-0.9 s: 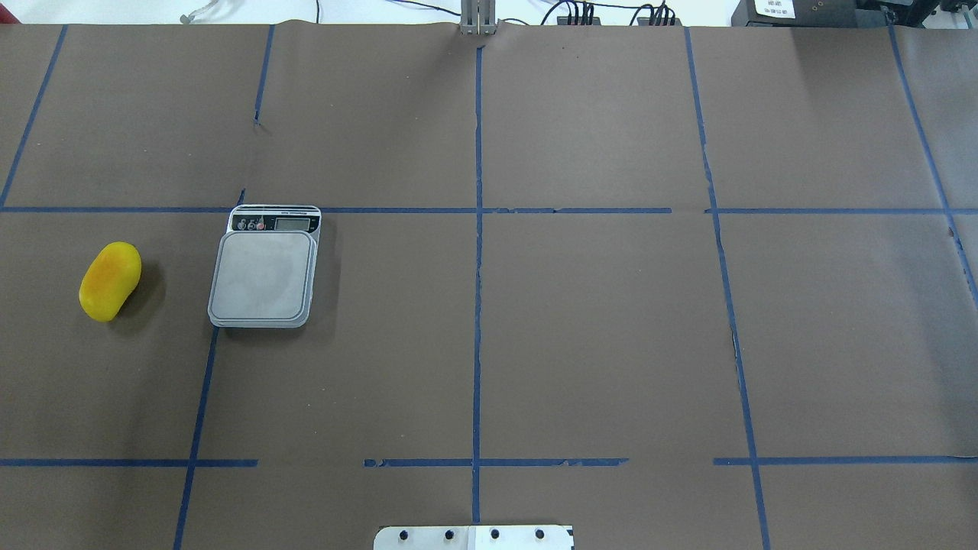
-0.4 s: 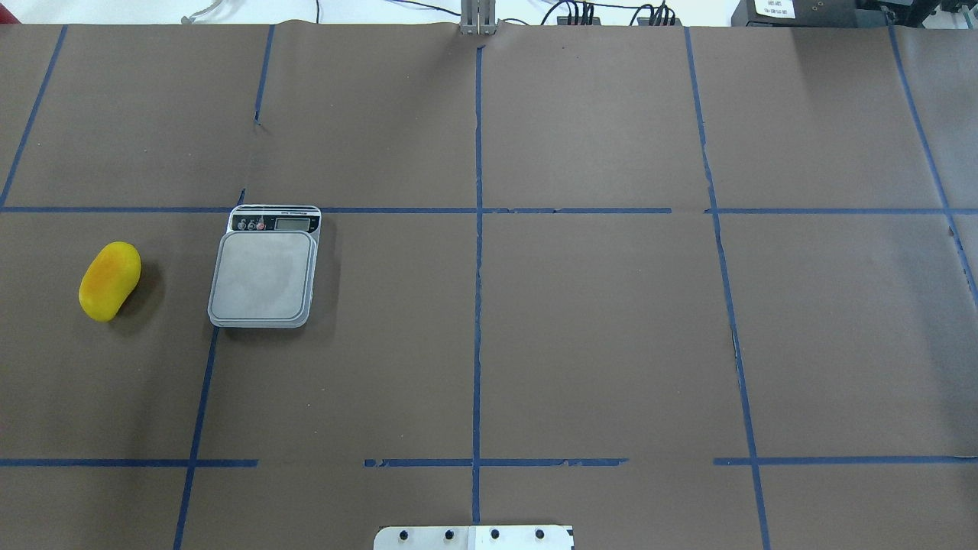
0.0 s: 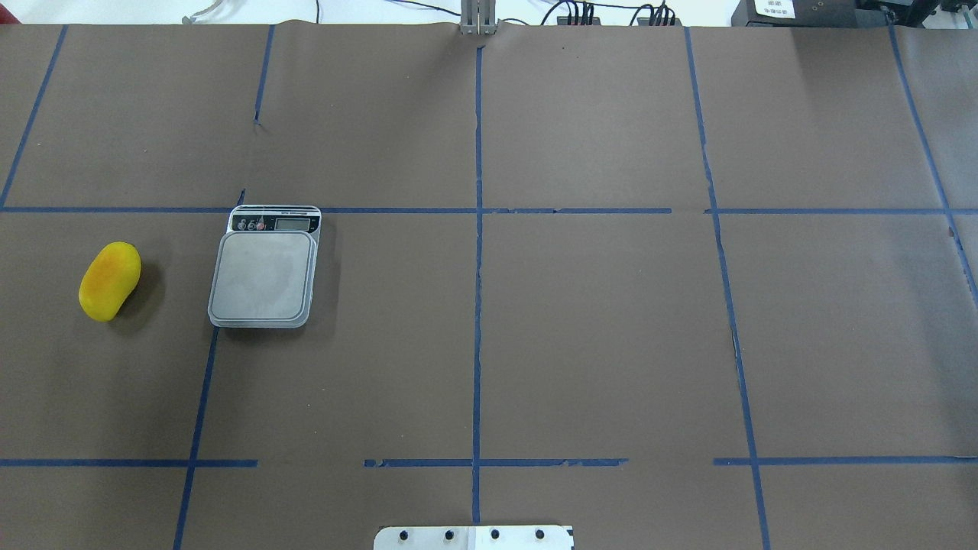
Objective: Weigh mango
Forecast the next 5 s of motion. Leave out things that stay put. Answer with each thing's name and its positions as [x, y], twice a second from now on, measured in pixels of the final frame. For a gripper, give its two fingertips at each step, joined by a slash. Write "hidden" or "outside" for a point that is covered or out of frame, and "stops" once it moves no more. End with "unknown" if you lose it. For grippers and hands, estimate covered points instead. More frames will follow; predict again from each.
yellow mango: [110, 281] [110, 281] [110, 281] [110, 281] [110, 281] [112, 282] [115, 275] [108, 242] [167, 235] [223, 244] [248, 247]
robot's left gripper: outside outside [10, 239]/[63, 254] [72, 268]/[120, 279] [83, 271]/[131, 283] [95, 274]/[142, 286] [111, 272]/[141, 281] [91, 241]/[128, 250] [157, 224]/[196, 226] [229, 252]/[264, 252] [222, 248]/[275, 249]

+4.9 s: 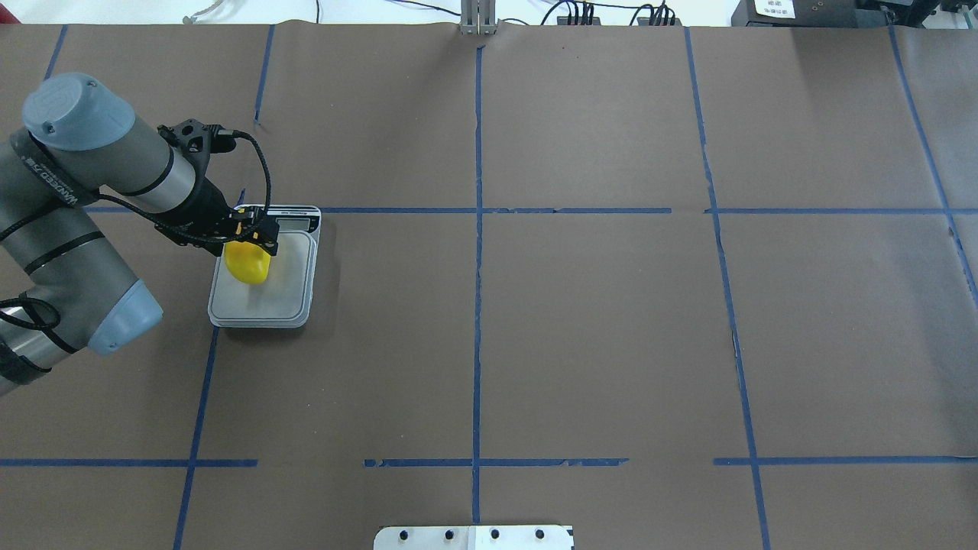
robot's left gripper: [228, 251]/[271, 251] [214, 231]/[268, 232] [106, 143]/[164, 159] outside outside outside outside outside outside outside outside

